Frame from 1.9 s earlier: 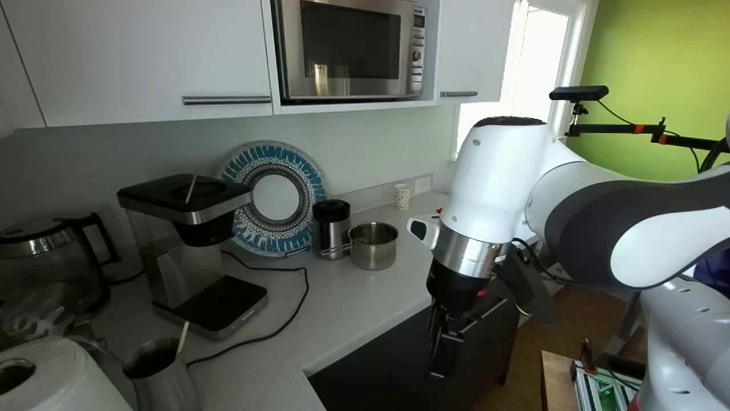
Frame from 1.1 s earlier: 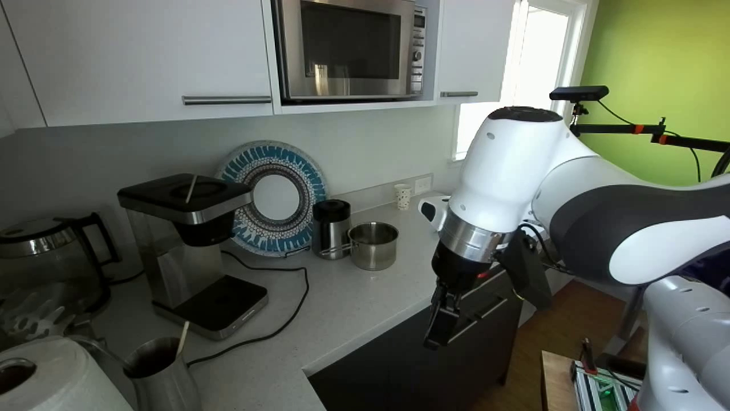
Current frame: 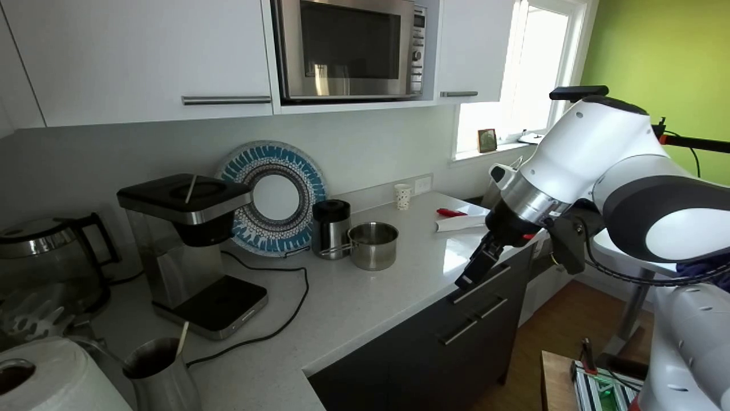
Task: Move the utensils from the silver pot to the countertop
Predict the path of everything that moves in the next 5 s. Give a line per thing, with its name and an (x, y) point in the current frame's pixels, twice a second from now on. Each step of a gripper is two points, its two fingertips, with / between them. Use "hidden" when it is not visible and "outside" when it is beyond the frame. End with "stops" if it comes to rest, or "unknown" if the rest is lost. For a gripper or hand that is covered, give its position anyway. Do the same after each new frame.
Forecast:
gripper: (471, 262)/(458, 286) (468, 249)/(452, 268) (452, 232)/(432, 235) (445, 234)/(424, 236) (444, 227)/(421, 228) (432, 235)/(409, 235) (426, 234)/(402, 233) (413, 235)/(389, 232) (404, 243)/(383, 241) (403, 247)/(394, 247) (407, 242)/(406, 242)

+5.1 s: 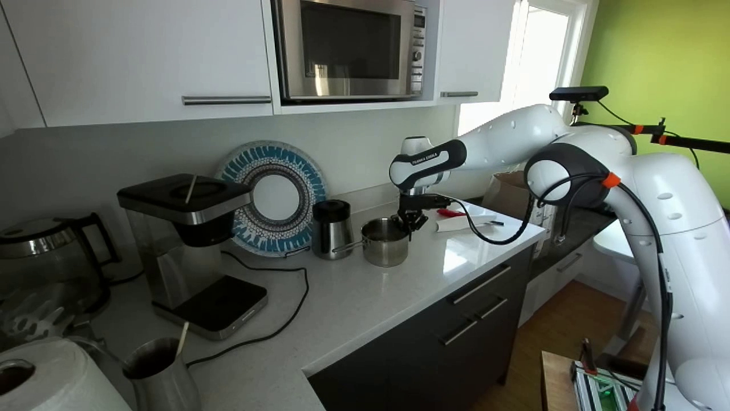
silver pot: (384, 241) (399, 232) (412, 232) (420, 227) (428, 220) (444, 218) (444, 218) (440, 209) (435, 206) (426, 216) (427, 210)
gripper: (409, 239)/(408, 240) (421, 225)/(421, 225) (432, 222)/(431, 222) (435, 217)/(435, 218) (433, 206)/(433, 206) (443, 204)/(443, 204) (442, 203)/(442, 204) (433, 194)/(434, 195) (424, 189)/(425, 190) (416, 201)/(416, 201) (409, 194)/(410, 194)

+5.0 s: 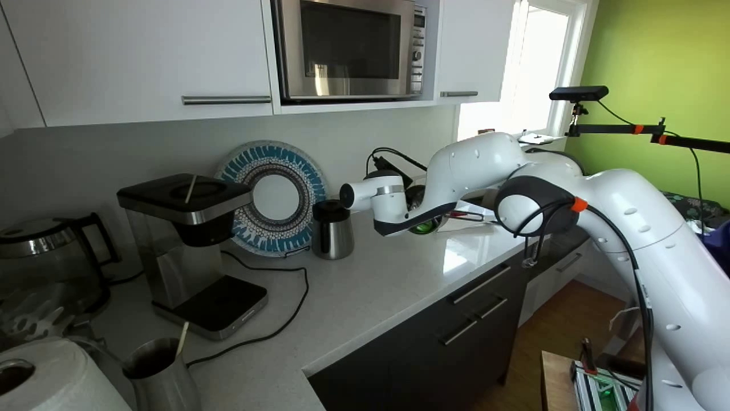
silver pot: (427, 210) (426, 209) (424, 212) (422, 205) (417, 194) (415, 186) (416, 190) (417, 194) (417, 198) (426, 200) (428, 198)
green spiky utensil: (423, 226) hidden hidden (419, 213) (406, 217) (369, 258) (363, 263) (357, 268) stops
gripper: (409, 194)/(410, 194) (409, 192)/(409, 192) (402, 200)/(403, 201) (401, 188)/(401, 188) (392, 187)/(393, 187) (393, 177)/(394, 177) (407, 173)/(408, 174) (412, 173)/(412, 174) (411, 177)/(412, 178) (418, 177)/(419, 178) (418, 174)/(418, 175)

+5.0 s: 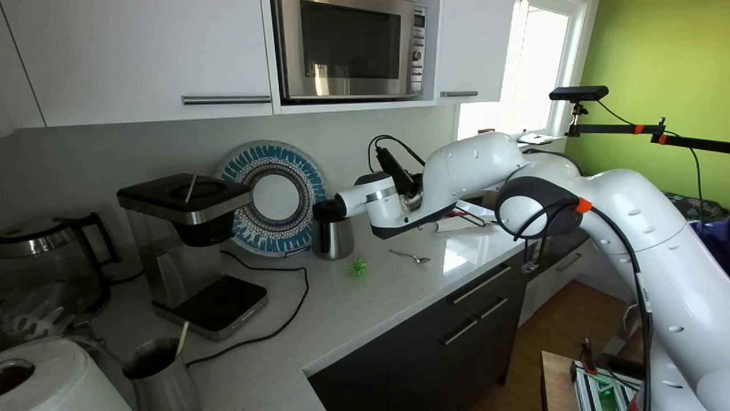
silver pot: (428, 198) (428, 190) (425, 175) (423, 182) (410, 185) (383, 189) (353, 193) (350, 209) (343, 234) (354, 240) (374, 248)
metal measuring spoons: (423, 223) (410, 243) (415, 257) stops
gripper: (418, 174)/(418, 175) (407, 175)/(408, 176) (404, 160)/(405, 161) (412, 160)/(413, 161) (409, 164)/(409, 165) (377, 164)/(377, 165) (341, 166)/(342, 167) (338, 185)/(339, 186) (330, 209)/(331, 210) (340, 212)/(341, 213) (355, 235)/(356, 236)

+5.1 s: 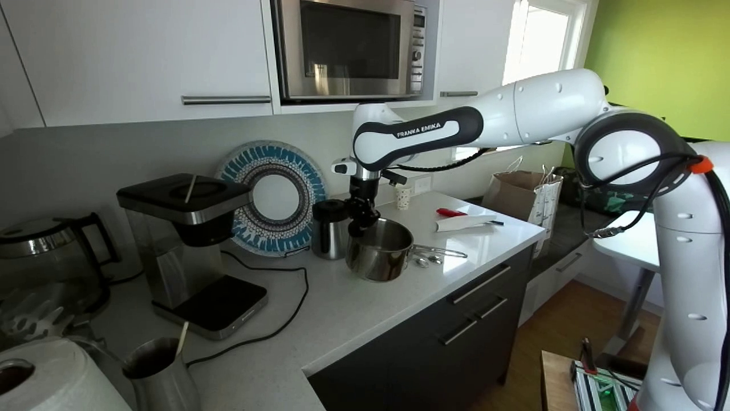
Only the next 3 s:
silver pot: (380, 250) (361, 262) (352, 277) (351, 283) stops
gripper: (360, 235)/(360, 236) (341, 247)/(342, 247) (334, 255)/(334, 256) (335, 280)/(335, 281) (338, 264)/(340, 266) (328, 237)/(335, 248) (327, 203)/(335, 224)

